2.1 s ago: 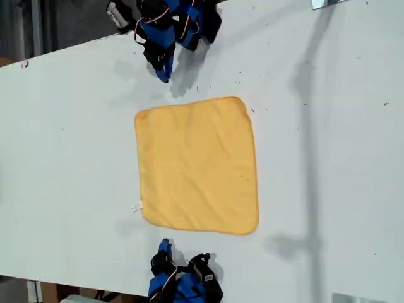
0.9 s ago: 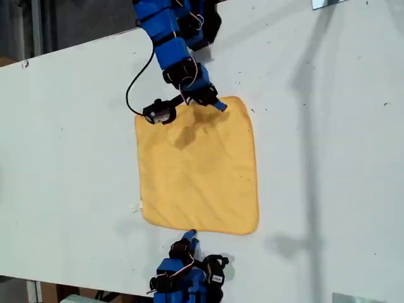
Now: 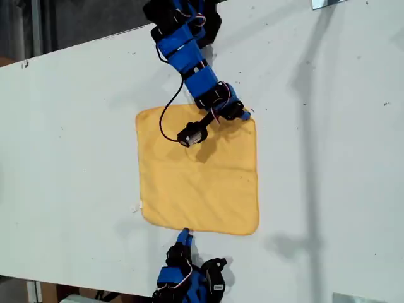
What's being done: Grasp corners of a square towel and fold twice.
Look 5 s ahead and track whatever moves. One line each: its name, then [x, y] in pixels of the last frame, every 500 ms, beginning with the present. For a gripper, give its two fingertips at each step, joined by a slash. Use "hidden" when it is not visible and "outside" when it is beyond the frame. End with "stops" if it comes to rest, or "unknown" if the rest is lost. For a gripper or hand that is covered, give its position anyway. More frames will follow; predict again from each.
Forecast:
yellow square towel: [198, 167] [198, 168] [198, 168] [198, 168] [198, 168] [198, 168] [193, 166] [184, 165] [163, 166] [138, 168] [140, 170]
right gripper: [248, 117]/[240, 109] [243, 119]/[241, 115] [242, 118]/[241, 116] [242, 117]/[241, 115] [242, 116]/[240, 114] [241, 115]/[239, 112] [230, 114]/[228, 111] [207, 113]/[206, 110] [152, 113]/[151, 110] [108, 114]/[109, 110] [117, 121]/[118, 117]
left gripper: [187, 229]/[191, 235] [193, 225]/[195, 234] [222, 222]/[222, 231] [237, 214]/[239, 229] [241, 223]/[244, 233] [246, 224]/[245, 228] [231, 218]/[230, 221] [205, 212]/[205, 215] [157, 217]/[158, 221] [113, 231]/[115, 235] [113, 227]/[116, 230]

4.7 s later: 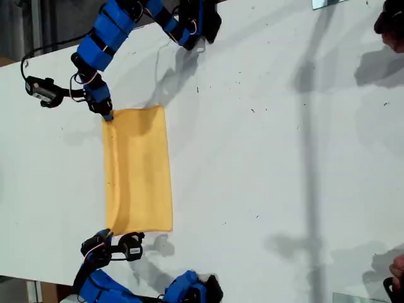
yellow square towel: [138, 170] [142, 170] [147, 169] [152, 168] [152, 168] [152, 168] [153, 169] [153, 169] [153, 169] [153, 169] [153, 166]
right gripper: [109, 121]/[110, 117] [121, 120]/[122, 117] [139, 118]/[139, 115] [154, 116]/[154, 113] [159, 115]/[158, 112] [159, 116]/[157, 111] [157, 114]/[154, 107] [160, 116]/[157, 105] [162, 116]/[159, 99] [159, 121]/[156, 102] [153, 122]/[151, 109]
left gripper: [109, 230]/[112, 234] [116, 225]/[119, 228] [133, 224]/[135, 228] [148, 223]/[150, 227] [154, 221]/[156, 225] [159, 223]/[161, 227] [160, 216]/[163, 226] [157, 210]/[163, 229] [157, 230]/[164, 245] [158, 240]/[165, 251] [158, 240]/[165, 249]

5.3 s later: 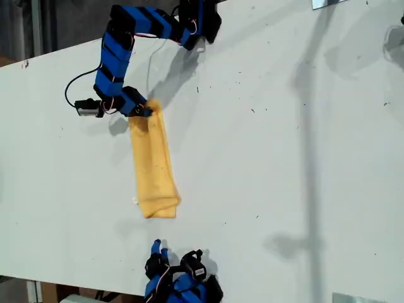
yellow square towel: [153, 160] [145, 129] [143, 133] [144, 148] [145, 153] stops
right gripper: [151, 114]/[151, 110] [143, 84]/[143, 80] [133, 104]/[133, 99] [136, 145]/[136, 140] [146, 165]/[145, 160] [141, 170]/[139, 160] [144, 140]/[143, 130] [148, 108]/[148, 98] [162, 97]/[164, 86] [169, 90]/[174, 79] [166, 88]/[173, 78]
left gripper: [158, 240]/[165, 249] [158, 240]/[165, 248] [157, 240]/[164, 248] [157, 240]/[164, 248] [157, 240]/[164, 248] [157, 240]/[164, 248] [158, 240]/[164, 248] [158, 240]/[165, 248] [163, 239]/[168, 246] [170, 237]/[173, 242] [175, 235]/[177, 239]

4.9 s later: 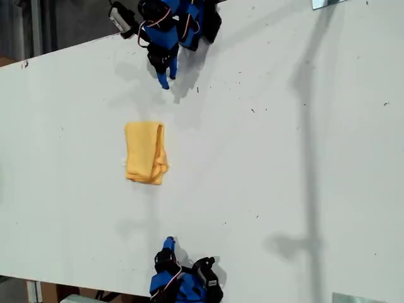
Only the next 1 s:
left gripper: [170, 237]/[173, 241] [188, 232]/[190, 236] [229, 244]/[230, 248]

